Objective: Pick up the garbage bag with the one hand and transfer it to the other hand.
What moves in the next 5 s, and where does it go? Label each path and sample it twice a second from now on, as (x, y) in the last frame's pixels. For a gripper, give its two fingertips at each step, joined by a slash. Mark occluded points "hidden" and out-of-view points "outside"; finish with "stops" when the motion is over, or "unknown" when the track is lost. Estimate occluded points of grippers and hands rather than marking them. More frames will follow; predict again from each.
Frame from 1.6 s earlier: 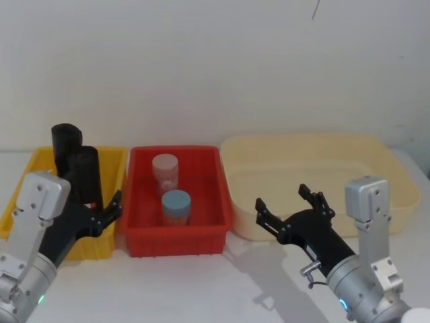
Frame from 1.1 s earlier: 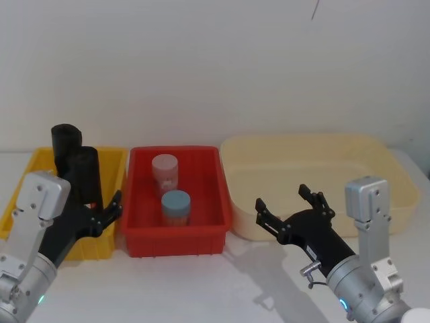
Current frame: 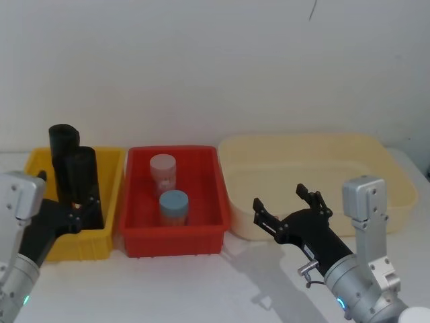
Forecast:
black garbage bag roll: (85, 190) (85, 190) (85, 190) (85, 190) (85, 189) (85, 184) (90, 160) (119, 131) (168, 123) (202, 129) (217, 136)
robot's left gripper: (49, 170)/(98, 186) (44, 168)/(93, 181) (51, 161)/(97, 173) (57, 156)/(102, 167) (70, 155)/(106, 164) (82, 152)/(104, 158) (90, 122)/(111, 132) (127, 91)/(148, 105) (183, 85)/(201, 101) (210, 93)/(227, 107) (223, 100)/(239, 113)

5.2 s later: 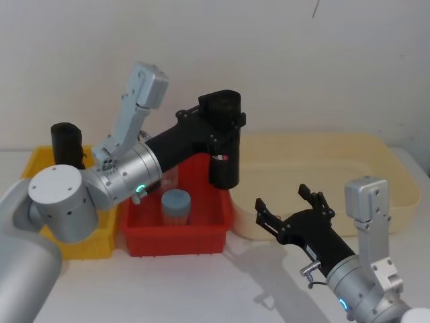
black garbage bag roll: (223, 139) (233, 142) (236, 143) (234, 143) (234, 143) (234, 143) (234, 143) (235, 143) (235, 143) (239, 142) (248, 137)
robot's left gripper: (229, 103)/(245, 115) (239, 105)/(255, 118) (242, 106)/(259, 118) (243, 107)/(259, 119) (243, 107)/(260, 119) (243, 107)/(260, 119) (243, 107)/(260, 119) (243, 107)/(260, 119) (243, 107)/(260, 119) (239, 103)/(265, 122) (235, 101)/(267, 125)
robot's right gripper: (255, 198)/(297, 184) (255, 198)/(297, 184) (248, 197)/(290, 179) (229, 198)/(270, 176) (218, 192)/(259, 170) (221, 172)/(261, 154) (216, 168)/(255, 151) (213, 167)/(249, 152) (222, 161)/(244, 153) (221, 161)/(243, 153) (233, 157)/(254, 150)

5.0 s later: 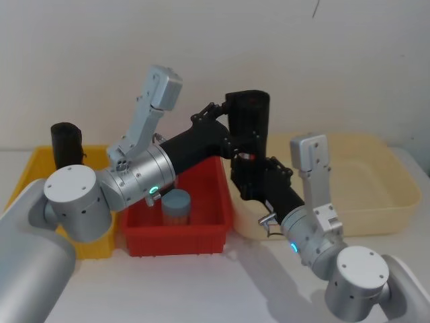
black garbage bag roll: (248, 137) (277, 120) (301, 141) (325, 163) (314, 184) (294, 204) (296, 205) (299, 205) stops
robot's left gripper: (235, 101)/(267, 125) (235, 101)/(267, 125) (235, 101)/(267, 125) (235, 101)/(267, 125) (233, 101)/(266, 125) (198, 94)/(235, 117) (137, 89)/(182, 111) (85, 103)/(137, 122) (69, 108)/(122, 126) (64, 110)/(118, 128) (62, 110)/(117, 128)
robot's right gripper: (233, 157)/(254, 150) (263, 136)/(284, 132) (304, 126)/(326, 123) (314, 132)/(345, 127) (298, 126)/(339, 117) (287, 114)/(328, 104) (266, 128)/(307, 116) (227, 170)/(265, 152) (191, 203)/(228, 181) (168, 213)/(205, 188) (157, 213)/(193, 189)

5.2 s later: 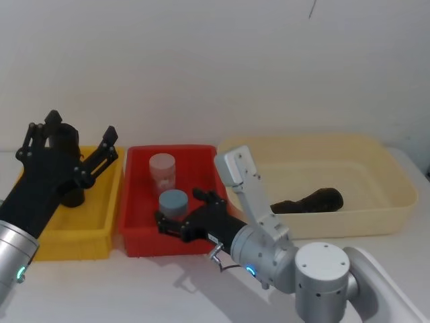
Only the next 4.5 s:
blue-lidded toothpick jar: (175, 213) (175, 213) (175, 212) (175, 212) (176, 210) (179, 194) (202, 158) (246, 139) (266, 184) (267, 186)
robot's right gripper: (156, 211)/(192, 188) (154, 202)/(190, 182) (155, 199)/(190, 180) (156, 201)/(189, 181) (160, 199)/(183, 185) (163, 183)/(187, 170) (188, 132)/(214, 124) (240, 112)/(265, 108) (267, 132)/(303, 125) (277, 130)/(315, 123)

